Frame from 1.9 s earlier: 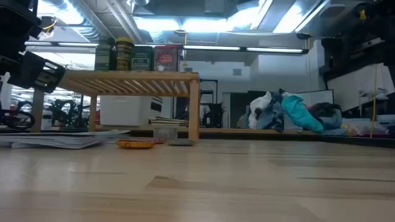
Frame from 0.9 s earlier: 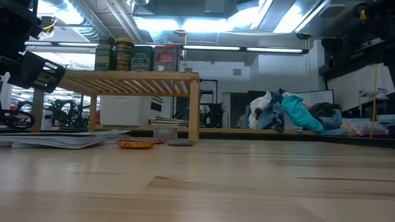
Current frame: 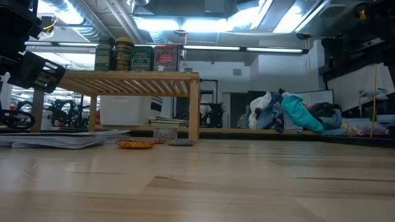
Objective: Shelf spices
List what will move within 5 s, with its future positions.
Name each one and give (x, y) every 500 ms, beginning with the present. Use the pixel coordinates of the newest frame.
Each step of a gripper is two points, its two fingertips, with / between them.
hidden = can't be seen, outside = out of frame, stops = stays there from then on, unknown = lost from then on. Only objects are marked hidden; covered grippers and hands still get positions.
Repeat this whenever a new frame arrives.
robot's left gripper: (20, 84)/outside (20, 84)/outside (20, 84)/outside (35, 89)/(6, 79) (52, 86)/(28, 77) (93, 40)/(80, 29) (106, 36)/(102, 25) (105, 9)/outside outside (79, 28)/(81, 25) (77, 29)/(79, 26)
robot's right gripper: (369, 18)/(326, 39) (338, 35)/(313, 50) (335, 31)/(312, 52) (312, 35)/(307, 53) (311, 35)/(307, 55) (311, 35)/(307, 55) (311, 35)/(307, 55) (311, 34)/(307, 55) (314, 32)/(307, 54) (313, 33)/(307, 54) (313, 40)/(307, 60)

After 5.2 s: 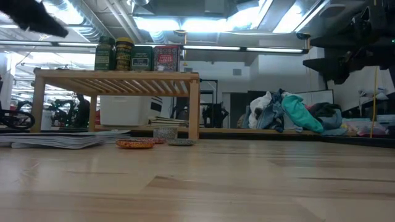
robot's left gripper: (65, 37)/(67, 35) (60, 43)/(60, 37) (62, 40)/(62, 34) (66, 33)/(64, 27) (83, 21)/(84, 16) (81, 40)/(85, 35) (78, 45)/(89, 39) (79, 46)/(91, 38) (81, 51)/(97, 45) (76, 57)/(96, 52) (80, 53)/(100, 48)

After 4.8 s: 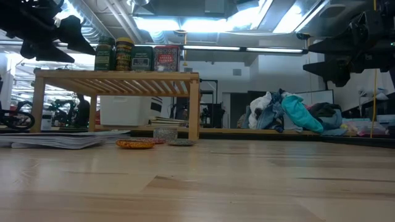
robot's left gripper: (77, 58)/(96, 52) (79, 50)/(99, 42) (72, 50)/(93, 46) (72, 47)/(89, 40) (82, 43)/(92, 33) (84, 17)/(89, 3) outside outside outside outside outside

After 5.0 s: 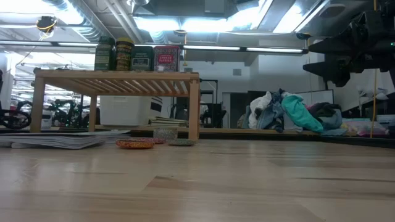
green oregano jar: (105, 54) (105, 54) (105, 54) (105, 54) (105, 54) (104, 54) (103, 54) (98, 48) (94, 28) (109, 11) (137, 7)
robot's left gripper: outside outside (100, 25)/(109, 17) (99, 49)/(107, 42) (104, 62)/(113, 56) (105, 64)/(113, 58) (106, 64)/(112, 59) (97, 55)/(103, 48) (95, 35)/(99, 23) (112, 14)/outside (143, 5)/outside

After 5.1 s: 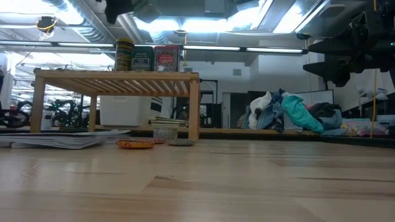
green oregano jar: (144, 6) (172, 10) (191, 38) (210, 67) (220, 88) (227, 108) (233, 116) (237, 118) stops
robot's left gripper: (147, 4)/outside (173, 5)/outside (199, 33)/(207, 17) (211, 65)/(222, 52) (226, 98)/(240, 88) (228, 114)/(244, 106) (233, 116)/(247, 107) (233, 115)/(251, 103) (238, 103)/(256, 91) (238, 73)/(255, 63) (205, 12)/(220, 9)

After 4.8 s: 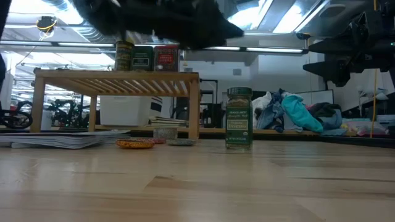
robot's left gripper: (225, 37)/(241, 29) outside (109, 1)/(123, 2) (93, 19)/(106, 14) (88, 36)/(103, 32) (95, 46)/(109, 40) (105, 56)/(118, 49) (118, 61)/(127, 53) (125, 67)/(133, 59) (124, 67)/(130, 60) (121, 61)/(125, 57)

